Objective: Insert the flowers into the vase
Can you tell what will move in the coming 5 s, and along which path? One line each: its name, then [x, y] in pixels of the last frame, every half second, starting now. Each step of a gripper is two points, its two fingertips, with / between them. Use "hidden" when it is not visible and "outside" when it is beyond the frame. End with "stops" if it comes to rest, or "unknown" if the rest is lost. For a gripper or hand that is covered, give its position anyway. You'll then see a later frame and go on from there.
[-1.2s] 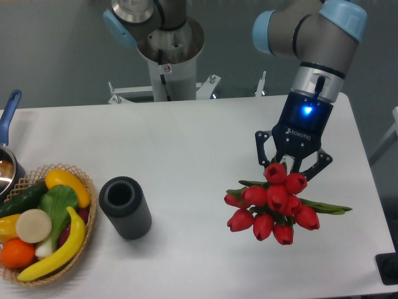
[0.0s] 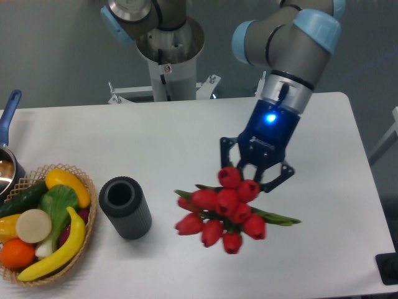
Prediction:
red tulip bouquet: [226, 210] [157, 192] [109, 162] [77, 145] [59, 143] [65, 149] [71, 154] [79, 163] [87, 172] [95, 181] [98, 187]
gripper: [242, 209]/[226, 200] [177, 208]/[163, 196] [125, 176]/[115, 162] [95, 172]/[87, 157] [72, 166]/[65, 151] [77, 163]/[70, 148] [83, 175]/[77, 159] [105, 189]/[97, 174] [108, 195]/[100, 181] [108, 195]/[100, 181] [111, 201]/[104, 187]

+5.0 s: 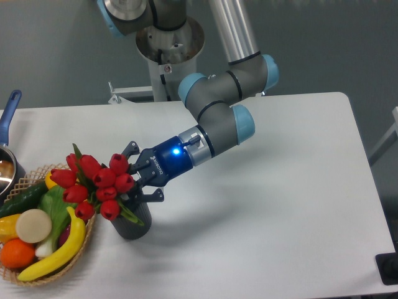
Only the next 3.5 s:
red tulip bouquet: [98, 187] [99, 189] [106, 188] stops
gripper: [111, 201]/[104, 187] [112, 201]/[105, 186] [119, 206]/[106, 181] [128, 211]/[109, 178] [134, 209]/[114, 175] [142, 210]/[121, 178] [164, 199]/[140, 172] [303, 169]/[263, 156]

